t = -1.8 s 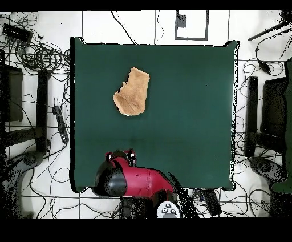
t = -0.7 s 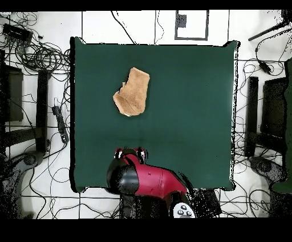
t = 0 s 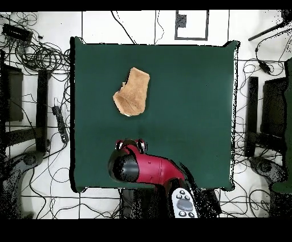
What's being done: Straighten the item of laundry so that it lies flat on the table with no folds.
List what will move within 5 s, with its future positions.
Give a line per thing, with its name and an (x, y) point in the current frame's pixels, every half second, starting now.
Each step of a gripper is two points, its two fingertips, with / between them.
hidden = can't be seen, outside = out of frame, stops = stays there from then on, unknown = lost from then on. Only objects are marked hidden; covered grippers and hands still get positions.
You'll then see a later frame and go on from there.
gripper: (129, 140)/(138, 139) (130, 132)/(139, 132) (130, 124)/(139, 124) (129, 116)/(138, 116) (126, 109)/(135, 109) (125, 105)/(134, 105) (126, 100)/(135, 100) (127, 95)/(136, 94) (127, 96)/(136, 96) (126, 99)/(135, 99) (126, 97)/(135, 96)

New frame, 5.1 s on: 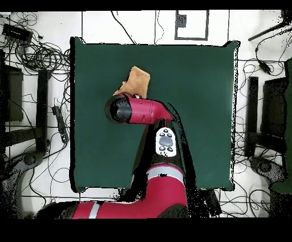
tan towel: (133, 92) (133, 92) (133, 92) (133, 92) (133, 91) (133, 91) (133, 90) (132, 88) (139, 88) (160, 91) (167, 95)
gripper: (126, 97)/(135, 96) (126, 97)/(135, 96) (126, 97)/(135, 96) (128, 96)/(133, 96) (130, 95)/(131, 95) (130, 95)/(131, 95) (130, 93)/(130, 92) (130, 90)/(130, 89) (140, 88)/(141, 88) (164, 92)/(164, 92) (168, 98)/(169, 98)

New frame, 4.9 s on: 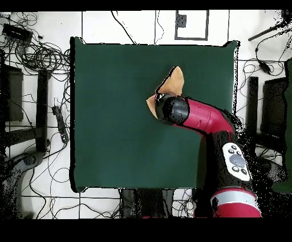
tan towel: (167, 95) (165, 95) (163, 94) (159, 92) (163, 96) (167, 101) (166, 103) (164, 102) (162, 101) stops
gripper: (168, 96)/(169, 96) (166, 97)/(166, 97) (162, 96)/(162, 96) (158, 93)/(158, 93) (161, 96)/(161, 96) (167, 102)/(168, 102) (165, 105)/(166, 105) (165, 103)/(166, 104) (162, 102)/(163, 102) stops

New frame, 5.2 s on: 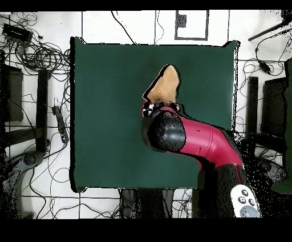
gripper: (161, 102)/(161, 103) (156, 102)/(160, 103) (150, 102)/(161, 102) (148, 102)/(159, 102) (140, 101)/(151, 101) (139, 102)/(149, 102) (140, 100)/(151, 100) (141, 98)/(152, 98) (140, 101)/(150, 101) (140, 102)/(150, 102) (142, 103)/(151, 103)

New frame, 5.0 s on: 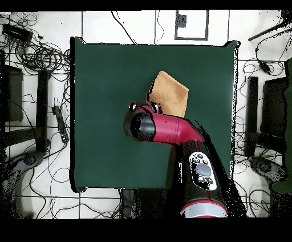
gripper: (141, 103)/(151, 103) (143, 105)/(152, 105) (146, 109)/(155, 109) (145, 112)/(154, 111) (143, 114)/(152, 113) (143, 115)/(152, 114) (143, 115)/(151, 114) (143, 115)/(151, 114) (147, 114)/(147, 114) stops

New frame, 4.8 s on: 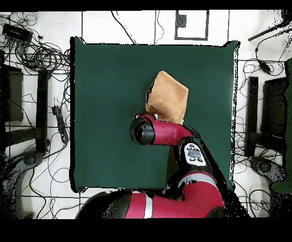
tan towel: (166, 100) (165, 100) (164, 100) (162, 100) (161, 100) (160, 99) (157, 99) (153, 99) (148, 99) (143, 99) (139, 99)
gripper: (148, 114)/(148, 114) (147, 114)/(147, 114) (143, 113)/(143, 113) (140, 113)/(140, 113) (138, 112)/(138, 112) (136, 111)/(136, 111) (131, 110)/(131, 110) (125, 109)/(125, 109) (121, 109)/(121, 109) (114, 109)/(114, 109) (108, 107)/(108, 107)

